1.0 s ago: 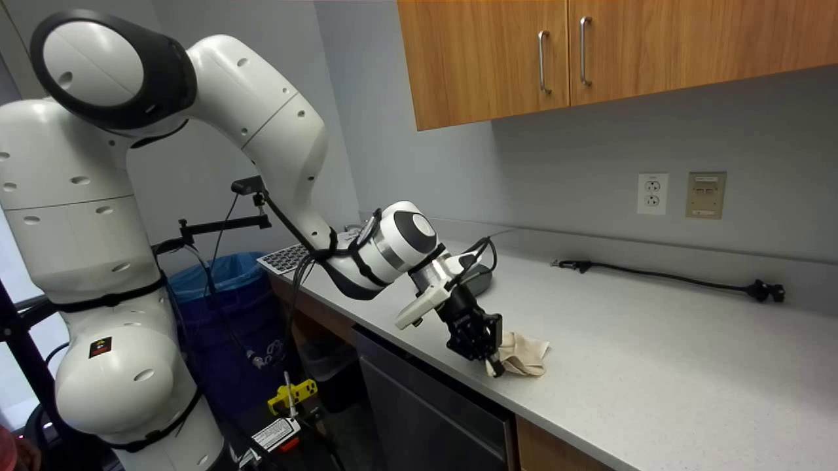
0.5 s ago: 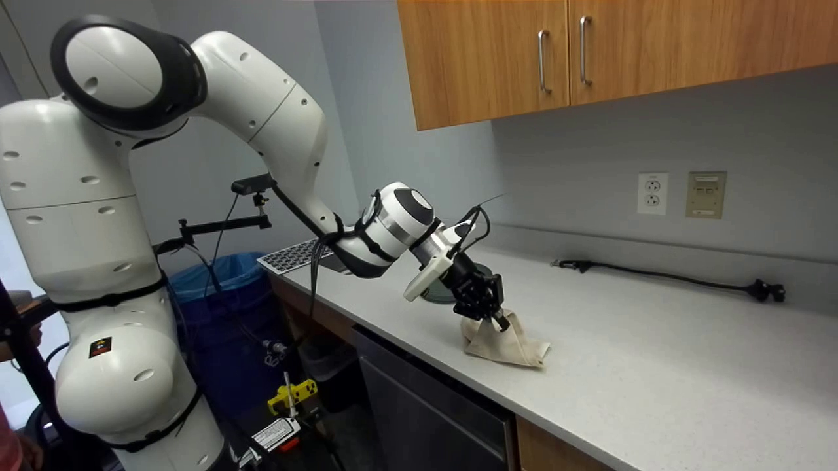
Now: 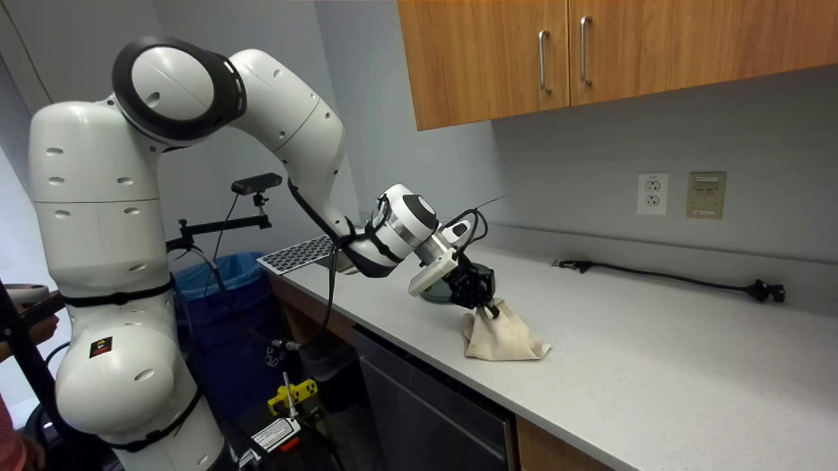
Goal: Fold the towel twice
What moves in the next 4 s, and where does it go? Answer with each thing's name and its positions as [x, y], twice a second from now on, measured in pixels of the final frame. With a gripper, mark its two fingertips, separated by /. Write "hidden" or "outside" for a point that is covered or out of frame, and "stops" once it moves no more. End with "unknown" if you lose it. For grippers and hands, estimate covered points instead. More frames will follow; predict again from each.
gripper: [496, 314]/[495, 314] [480, 320]/[479, 321] [485, 312]/[477, 315] [494, 305]/[470, 316] [500, 299]/[471, 312] [498, 285]/[469, 296] [482, 273]/[454, 278] [480, 260]/[454, 264] [472, 263]/[447, 260]

